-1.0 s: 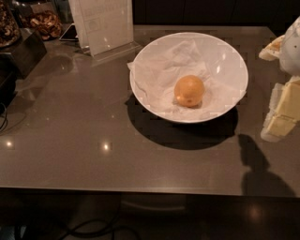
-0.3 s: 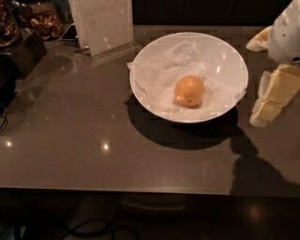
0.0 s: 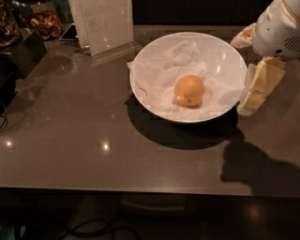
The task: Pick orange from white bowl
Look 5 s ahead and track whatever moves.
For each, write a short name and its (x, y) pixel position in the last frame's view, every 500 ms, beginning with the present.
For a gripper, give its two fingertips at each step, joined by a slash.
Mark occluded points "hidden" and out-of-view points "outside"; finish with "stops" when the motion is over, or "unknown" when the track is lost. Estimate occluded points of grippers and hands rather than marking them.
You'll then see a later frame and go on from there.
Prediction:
robot gripper: (243, 113)/(232, 44) (223, 107)/(212, 49) (217, 105)/(206, 51) (215, 104)/(207, 55) (206, 101)/(201, 62) (203, 102)/(197, 66) (197, 108)/(188, 69) (191, 108)/(184, 74) (186, 109)/(184, 79) (185, 107)/(186, 81) (186, 103)/(188, 79)

